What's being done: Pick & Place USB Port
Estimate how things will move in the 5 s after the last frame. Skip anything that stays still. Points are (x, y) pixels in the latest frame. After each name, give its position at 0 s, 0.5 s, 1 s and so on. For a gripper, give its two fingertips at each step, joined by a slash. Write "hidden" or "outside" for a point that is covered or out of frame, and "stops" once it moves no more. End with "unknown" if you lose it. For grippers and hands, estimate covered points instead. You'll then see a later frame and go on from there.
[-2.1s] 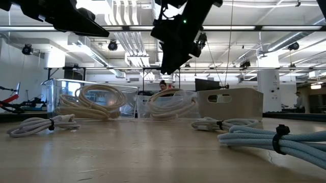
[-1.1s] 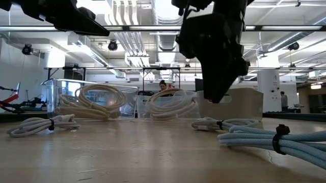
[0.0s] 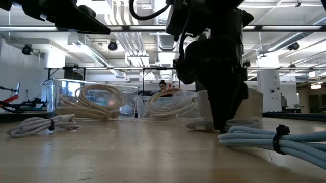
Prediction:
white coiled USB cable: (224, 125) (223, 125) (194, 65) (207, 71) (217, 89) (223, 99) hidden hidden hidden hidden hidden
robot's left gripper: (108, 29)/(104, 27) (108, 29)/(104, 27) (109, 29)/(104, 27) (109, 28)/(104, 27) (108, 29)/(104, 27) (108, 29)/(104, 28) (108, 29)/(104, 27) (108, 29)/(104, 27) (100, 31)/(94, 24) (77, 73)/(73, 66) (68, 98)/(67, 94)
robot's right gripper: (218, 131)/(222, 133) (222, 127)/(222, 128) (192, 67)/(192, 68) (212, 70)/(212, 70) (227, 90)/(227, 89) (233, 109)/(234, 108) (232, 107)/(233, 104) (207, 85)/(209, 84) (200, 77)/(202, 76) stops

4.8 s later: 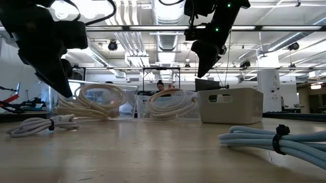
lavender coiled USB cable: (43, 125) (43, 125) (43, 125) (44, 125) (67, 111) (89, 97) (114, 83) (140, 69) (157, 59) (159, 57) (160, 56)
robot's left gripper: (70, 95)/(68, 90) (71, 78)/(72, 76) (34, 105)/(41, 103) (39, 122)/(48, 123) (46, 129)/(50, 130) (79, 104)/(80, 104) (103, 90)/(103, 90) (140, 72)/(141, 72) (151, 67)/(151, 67) (155, 65)/(155, 65) (155, 64)/(155, 64)
robot's right gripper: (199, 77)/(201, 76) (199, 77)/(201, 75) (200, 77)/(201, 76) (197, 76)/(198, 74) (195, 75)/(197, 73) (187, 71)/(187, 72) (180, 59)/(179, 62) (175, 57)/(175, 61) (171, 53)/(170, 57) stops

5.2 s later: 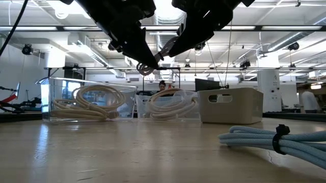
lavender coiled USB cable: (160, 56) (183, 63) (206, 69) (224, 75) (227, 86) (230, 96) (231, 102) stops
robot's right gripper: (170, 55)/(170, 55) (190, 71)/(190, 71) (213, 67)/(213, 67) (234, 74)/(234, 73) (233, 93)/(233, 93) (235, 107)/(235, 106) (231, 102)/(232, 102) stops

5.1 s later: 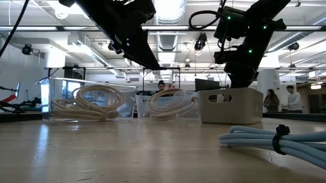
robot's left gripper: (153, 66)/(157, 66) (153, 66)/(157, 66) (153, 66)/(157, 66) (153, 66)/(157, 66) (153, 66)/(157, 66) (155, 64)/(159, 64) (158, 63)/(159, 64) (166, 68)/(165, 66) (165, 65)/(164, 65) (160, 70)/(159, 70) (160, 70)/(159, 70)
robot's right gripper: (230, 101)/(231, 101) (229, 102)/(231, 100) (232, 98)/(234, 97) (231, 85)/(233, 85) (219, 62)/(220, 65) (225, 68)/(229, 74) (237, 81)/(238, 85) (235, 79)/(236, 84) (234, 76)/(236, 85) (242, 89)/(243, 105) (238, 88)/(240, 108)

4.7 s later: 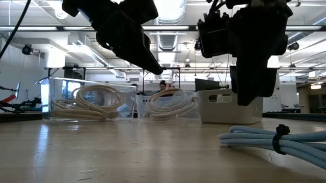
blue braided USB cable: (280, 143) (280, 143) (280, 142) (278, 143) (280, 145) (281, 146) (276, 140) (255, 115) (227, 75) (221, 71) (224, 85)
robot's left gripper: (160, 70)/(159, 70) (162, 68)/(160, 69) (166, 63)/(164, 65) (167, 62)/(165, 64) stops
robot's right gripper: (242, 87)/(242, 103) (250, 93)/(249, 114) (239, 112)/(241, 128) (243, 128)/(241, 139) (236, 126)/(234, 136) (243, 162)/(237, 166) (231, 150)/(230, 151) (219, 103)/(219, 103) (210, 60)/(210, 60) (207, 50)/(207, 50) (221, 74)/(221, 74)

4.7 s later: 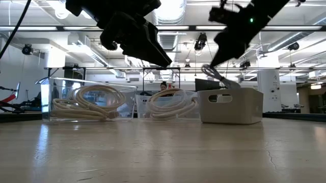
blue braided USB cable: (223, 80) (225, 89) (227, 98) (228, 102) (227, 103) (227, 103) hidden hidden hidden hidden hidden
robot's left gripper: (168, 61)/(166, 63) (168, 61)/(166, 63) (169, 60)/(167, 62) (168, 61)/(167, 62) (181, 41)/(181, 40) (185, 31)/(187, 29) (185, 30)/(187, 28) (185, 30)/(187, 28) (185, 30)/(187, 28) (166, 25)/(168, 24) (149, 5)/(151, 2)
robot's right gripper: (210, 65)/(210, 65) (223, 81)/(223, 81) (230, 97)/(230, 97) (226, 96)/(226, 96) (222, 93)/(222, 93) (223, 93)/(223, 93) (222, 95)/(226, 92) (214, 88)/(219, 85) (194, 69)/(197, 67) (191, 64)/(194, 62) (183, 50)/(186, 50)

